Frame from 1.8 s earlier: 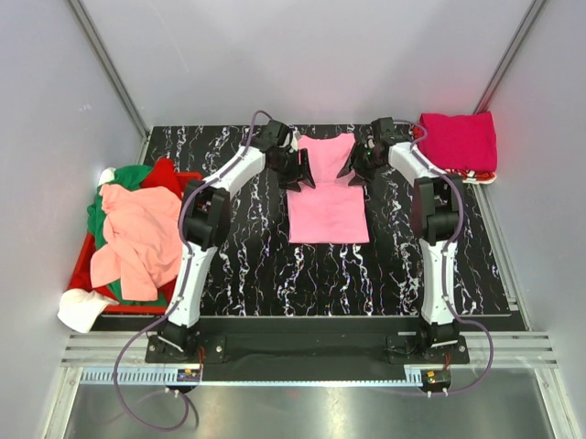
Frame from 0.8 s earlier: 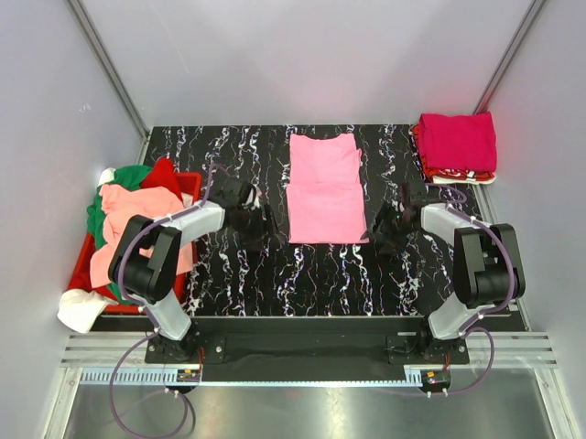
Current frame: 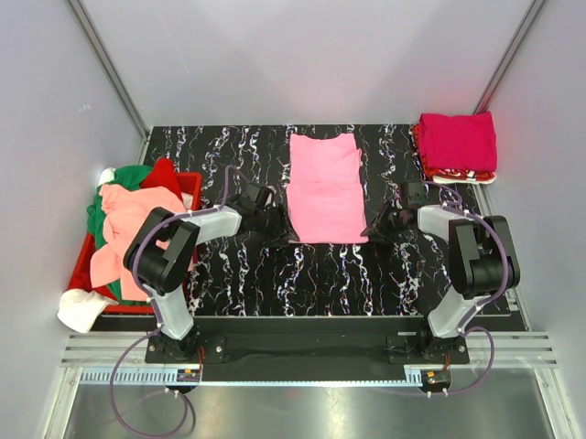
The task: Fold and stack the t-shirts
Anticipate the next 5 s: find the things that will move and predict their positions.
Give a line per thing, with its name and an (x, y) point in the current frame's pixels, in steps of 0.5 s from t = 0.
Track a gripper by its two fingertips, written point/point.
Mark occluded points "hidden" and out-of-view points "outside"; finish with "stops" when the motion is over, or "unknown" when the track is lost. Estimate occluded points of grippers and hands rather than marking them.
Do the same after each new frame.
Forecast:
pink t-shirt: (327, 190) (327, 197) (330, 228) (334, 244) (337, 241) (337, 233) (335, 224) (334, 223) (331, 228) stops
robot's left gripper: (286, 244)/(298, 239) (292, 242)/(292, 242) (292, 275)/(293, 275) (292, 259)/(292, 259) (295, 236)/(296, 235) (297, 209)/(297, 208) (281, 211)/(291, 205) (275, 189)/(295, 184) (298, 205)/(316, 202) (285, 239)/(303, 238) (283, 250)/(299, 250)
robot's right gripper: (362, 234)/(367, 238) (365, 240)/(365, 240) (377, 262)/(377, 262) (385, 250)/(385, 250) (381, 226)/(381, 226) (368, 194)/(368, 194) (347, 182)/(366, 195) (358, 203)/(374, 214) (342, 244)/(356, 253) (361, 202)/(385, 216) (354, 209)/(373, 220)

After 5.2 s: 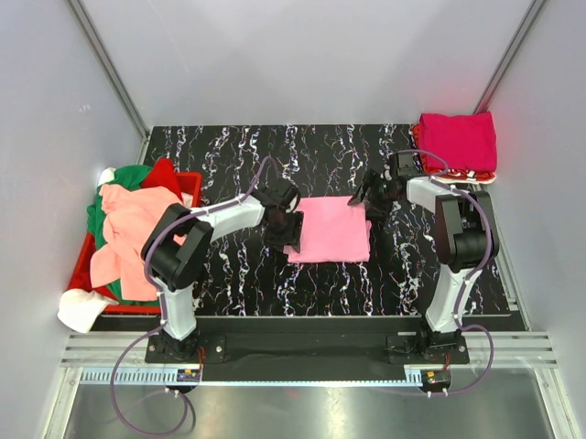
pink t-shirt: (330, 230) (317, 227) (353, 221) (395, 200) (431, 164) (451, 138) (455, 136) (459, 138) stops
robot's left gripper: (281, 249)/(298, 250) (270, 241)/(286, 241) (246, 229)/(268, 231) (225, 247)/(245, 250) (227, 247)/(247, 250) (228, 247)/(247, 251) (229, 248)/(248, 251) (230, 249)/(249, 253) (230, 250)/(249, 253) (226, 247)/(248, 251) (208, 237)/(239, 240)
robot's right gripper: (349, 204)/(365, 214) (346, 214)/(346, 214) (375, 206)/(375, 206) (422, 177)/(422, 177) (453, 132)/(453, 132) (470, 104)/(470, 104) (478, 101)/(478, 101) (479, 113)/(479, 113) (477, 113)/(503, 118) (472, 74)/(503, 87) (292, 251)/(320, 251)

